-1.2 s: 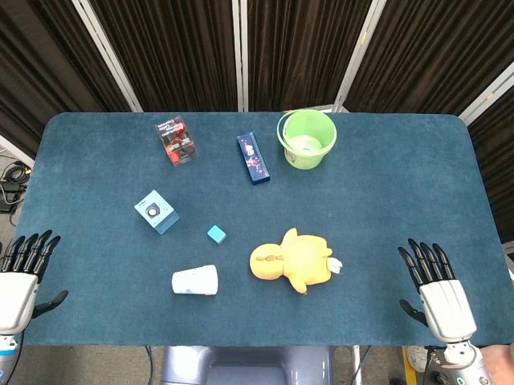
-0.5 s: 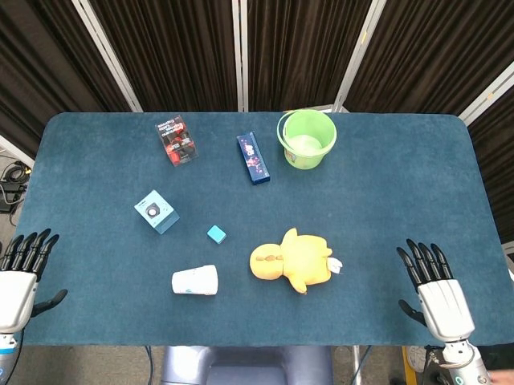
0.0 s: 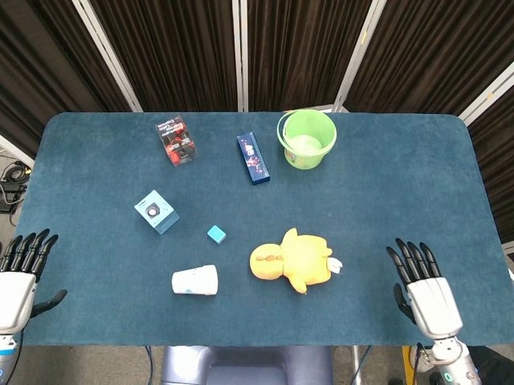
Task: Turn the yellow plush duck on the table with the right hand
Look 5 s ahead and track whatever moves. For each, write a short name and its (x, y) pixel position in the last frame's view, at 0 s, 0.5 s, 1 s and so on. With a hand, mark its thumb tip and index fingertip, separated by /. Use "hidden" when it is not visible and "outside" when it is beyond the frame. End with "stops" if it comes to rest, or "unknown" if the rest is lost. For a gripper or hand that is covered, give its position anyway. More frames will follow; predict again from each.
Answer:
yellow plush duck: (294, 261) (294, 261) (294, 261) (294, 260) (297, 256) (299, 254) (296, 260) (297, 260) (304, 254) (304, 257) (304, 262)
right robot hand: (397, 286)/(388, 248) (346, 277)/(327, 242) (309, 276)/(289, 243) (296, 274)/(277, 243) (297, 269)/(279, 238) (301, 266)/(285, 236) (288, 277)/(270, 250) (290, 276)/(271, 248) (304, 264)/(288, 233) (302, 269)/(284, 238) (294, 279)/(274, 248)

